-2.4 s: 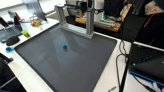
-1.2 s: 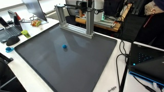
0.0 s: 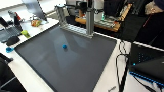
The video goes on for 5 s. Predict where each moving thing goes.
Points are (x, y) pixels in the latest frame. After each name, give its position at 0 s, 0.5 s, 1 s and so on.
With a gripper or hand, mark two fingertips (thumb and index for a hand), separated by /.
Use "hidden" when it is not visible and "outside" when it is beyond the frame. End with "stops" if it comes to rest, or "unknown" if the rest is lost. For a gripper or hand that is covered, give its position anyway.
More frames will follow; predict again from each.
gripper: outside outside/(85, 0) (78, 2)/(84, 4) (78, 3)/(83, 4) (78, 4)/(83, 5) (78, 4)/(82, 5) (78, 4)/(82, 5) (78, 6)/(83, 7) (78, 6)/(83, 7) (76, 5)/(83, 7) (78, 5)/(83, 6)

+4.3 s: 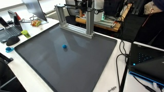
gripper: (76, 5)/(83, 7) (77, 5)/(83, 7) (78, 5)/(83, 6) (78, 5)/(83, 6) (77, 4)/(83, 5) (76, 1)/(85, 3) (76, 1)/(85, 3) (76, 1)/(85, 3) (78, 3)/(83, 4) stops

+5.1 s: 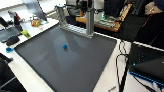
wooden roller with black grip block: (81, 12) (81, 12) (81, 10) (80, 9) (78, 12) (73, 17) (62, 19) (59, 22) (61, 29) (63, 35) (63, 38)
gripper: (78, 4)/(82, 4) (78, 4)/(83, 4) outside/(83, 1) outside (75, 2)/(80, 3) (70, 6)/(76, 7) (54, 8)/(58, 10) (54, 10)/(58, 12) (56, 20)/(60, 22) (59, 27)/(63, 29) (58, 29)/(62, 31)

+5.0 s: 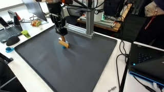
gripper: (58, 29)/(62, 31) (59, 31)/(63, 32) (60, 30)/(63, 32) (58, 24)/(62, 26) (57, 27)/(61, 29) (57, 30)/(61, 31) (57, 30)/(61, 32) (56, 31)/(60, 33) (56, 31)/(60, 33) (59, 32)/(63, 34) (60, 31)/(64, 32)

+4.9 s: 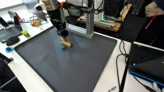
wooden roller with black grip block: (65, 38) (62, 35) (61, 36) (60, 38) (60, 39) (59, 41) (58, 42) (59, 41) (59, 41) (60, 40) (61, 40)
gripper: (60, 31)/(64, 33) (57, 27)/(61, 28) (55, 29)/(59, 30) (55, 31)/(59, 33) (56, 31)/(59, 33) (55, 32)/(59, 34) (54, 33)/(58, 35) (55, 34)/(58, 36) (55, 33)/(59, 35) (56, 32)/(60, 34) (57, 32)/(60, 33)

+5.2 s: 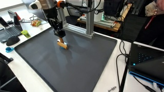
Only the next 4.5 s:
wooden roller with black grip block: (61, 39) (62, 39) (60, 40) (58, 43) (58, 43) (59, 42) (60, 40) (68, 35) (69, 35) (68, 34)
blue dough ball: (63, 47) (63, 47) (63, 47) hidden hidden hidden hidden (73, 39) (73, 38) (73, 37)
human hand: (157, 4)/(160, 9) (158, 4)/(161, 9) (158, 4)/(160, 9) (158, 4)/(160, 9) (157, 5)/(160, 9) (157, 5)/(160, 9) (156, 6)/(160, 11) (156, 7)/(162, 13) (159, 3)/(163, 7) outside
gripper: (57, 32)/(61, 33) (57, 31)/(61, 33) (56, 33)/(59, 35) (54, 35)/(58, 37) (54, 35)/(58, 37) (55, 34)/(59, 36) (56, 32)/(60, 34) (63, 30)/(67, 31) stops

